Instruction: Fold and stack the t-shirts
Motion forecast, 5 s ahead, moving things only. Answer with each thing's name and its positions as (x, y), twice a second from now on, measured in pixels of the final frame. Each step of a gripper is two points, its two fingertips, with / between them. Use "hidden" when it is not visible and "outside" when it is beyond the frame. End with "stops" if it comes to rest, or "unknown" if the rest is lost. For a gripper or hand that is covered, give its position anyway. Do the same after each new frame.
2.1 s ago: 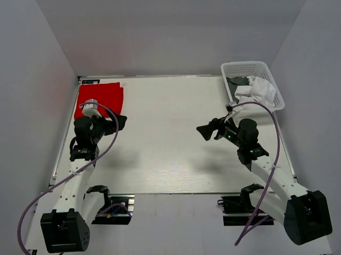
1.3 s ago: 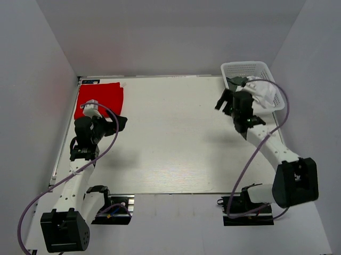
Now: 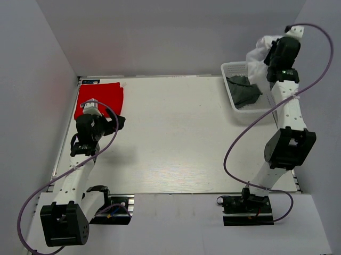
white t-shirt: (261, 61) (199, 57) (166, 120) (165, 122) (165, 122) (165, 122) (164, 121) (167, 107) (175, 91) (163, 124) (167, 133)
robot's left gripper: (110, 123)/(124, 118) (110, 119)/(125, 115) (113, 123)/(126, 116) (117, 138)/(127, 128) (125, 135)/(131, 130) (129, 131)/(129, 131) (126, 130)/(126, 130) (111, 95)/(111, 95) (63, 76)/(63, 76) (80, 83)/(80, 83) (104, 116)/(118, 107)
robot's right gripper: (272, 54)/(273, 55) (208, 50)/(209, 49) (204, 108)/(218, 107) (193, 134)/(208, 132) (188, 120)/(203, 118) (173, 110)/(184, 103) (170, 102)/(170, 102) (193, 64)/(193, 64) (271, 50)/(271, 50) (246, 82)/(246, 82) (210, 111)/(226, 110)

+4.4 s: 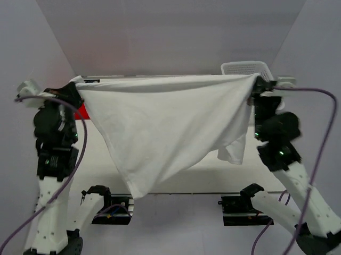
white t-shirt: (163, 123) (167, 132) (171, 140) (171, 138) (169, 130) (169, 130) (169, 130) (170, 128) (172, 126) (184, 120) (189, 112)
robot's left gripper: (72, 81)/(72, 81) (103, 116)/(117, 107) (126, 122)/(140, 116) (135, 124)/(149, 118) (136, 99)/(151, 95) (129, 143)/(143, 137) (139, 163)/(145, 161) (140, 156)/(140, 156) (139, 144)/(139, 144) (122, 106)/(122, 106) (97, 88)/(97, 88)
robot's right gripper: (258, 75)/(258, 75) (212, 113)/(228, 112) (200, 125)/(215, 124) (198, 135)/(213, 135) (197, 125)/(212, 126) (208, 134)/(225, 137) (211, 139)/(227, 142) (217, 152)/(230, 153) (221, 143)/(221, 143) (246, 102)/(246, 102) (290, 70)/(290, 70)

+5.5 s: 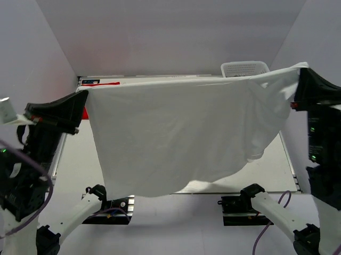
white t-shirt: (184, 130) (179, 150) (181, 153) (181, 153) (179, 146) (176, 135) (176, 135) (176, 135) (176, 135) (175, 133) (175, 132)
robot's left gripper: (86, 86)/(86, 86) (127, 99)/(128, 98) (122, 105)/(137, 99) (136, 114)/(151, 111) (135, 110)/(149, 107) (127, 103)/(142, 99) (121, 114)/(137, 108) (119, 146)/(133, 136) (127, 142)/(141, 134) (119, 144)/(133, 135) (113, 150)/(126, 138)
robot's right gripper: (303, 63)/(303, 63) (227, 87)/(227, 87) (203, 95)/(218, 95) (205, 122)/(220, 124) (200, 114)/(215, 115) (194, 101)/(207, 101) (201, 104)/(217, 105) (208, 115)/(223, 117) (208, 114)/(222, 116) (203, 109)/(217, 112) (204, 107)/(219, 110)

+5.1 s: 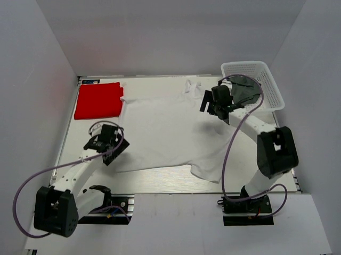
white t-shirt: (175, 132) (175, 132) (175, 132) (174, 132) (171, 128) (173, 121) (173, 118) (173, 118) (173, 124) (175, 144) (175, 145)
robot's left gripper: (113, 158)/(126, 146) (118, 171)/(121, 168) (120, 169)/(120, 169) (120, 167)/(120, 167) (119, 152)/(119, 152) (117, 134)/(117, 134) (111, 125)/(123, 113) (122, 128)/(135, 118) (123, 142)/(136, 133) (117, 152)/(130, 141) (114, 137)/(127, 127)
robot's right gripper: (203, 107)/(219, 111) (208, 126)/(224, 130) (211, 165)/(228, 169) (214, 179)/(214, 179) (209, 152)/(209, 152) (211, 124)/(211, 124) (204, 105)/(212, 107) (204, 129)/(219, 131) (209, 137)/(223, 141) (213, 151)/(227, 155) (184, 151)/(197, 151)

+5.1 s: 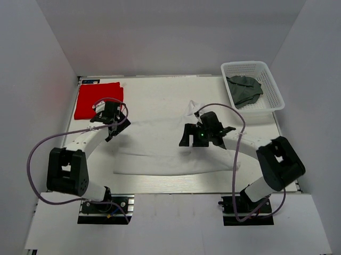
white t-shirt: (175, 145) (175, 145) (175, 145) (175, 145) (175, 145) (175, 148) (175, 153) stops
robot's left gripper: (112, 136)/(125, 126) (111, 128)/(123, 119) (116, 125)/(120, 122) (120, 123)/(120, 123) (119, 120)/(119, 120) (117, 125)/(117, 125) (116, 133)/(116, 133) (107, 156)/(120, 143) (125, 135)/(137, 124) (126, 147)/(139, 137) (123, 142)/(136, 132)
robot's right gripper: (180, 144)/(192, 145) (183, 112)/(198, 114) (194, 101)/(208, 103) (192, 103)/(198, 103) (199, 106)/(199, 106) (206, 119)/(206, 119) (208, 135)/(208, 135) (200, 165)/(215, 160) (188, 140)/(203, 136) (183, 158)/(196, 154) (184, 160)/(195, 155)

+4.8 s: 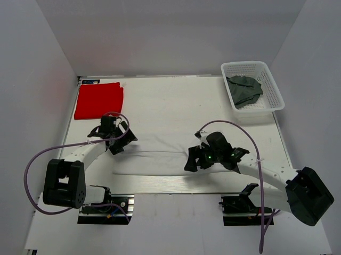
white t-shirt: (175, 155) (175, 155) (175, 155) (167, 150) (166, 134) (168, 129) (169, 136) (169, 138) (169, 138) (171, 133) (171, 130)
robot's left gripper: (124, 149)/(137, 139) (123, 138)/(136, 129) (124, 144)/(137, 134) (120, 153)/(132, 142) (134, 159)/(146, 149) (148, 161)/(161, 154) (156, 170)/(170, 165) (158, 169)/(174, 169) (143, 146)/(161, 142) (134, 157)/(150, 152) (136, 171)/(151, 167)
robot's right gripper: (184, 168)/(196, 164) (187, 151)/(200, 148) (189, 164)/(203, 162) (186, 149)/(200, 149) (176, 113)/(190, 111) (171, 111)/(182, 104) (171, 117)/(180, 109) (175, 114)/(185, 106) (170, 100)/(184, 97) (169, 102)/(182, 101) (167, 101)/(179, 97)

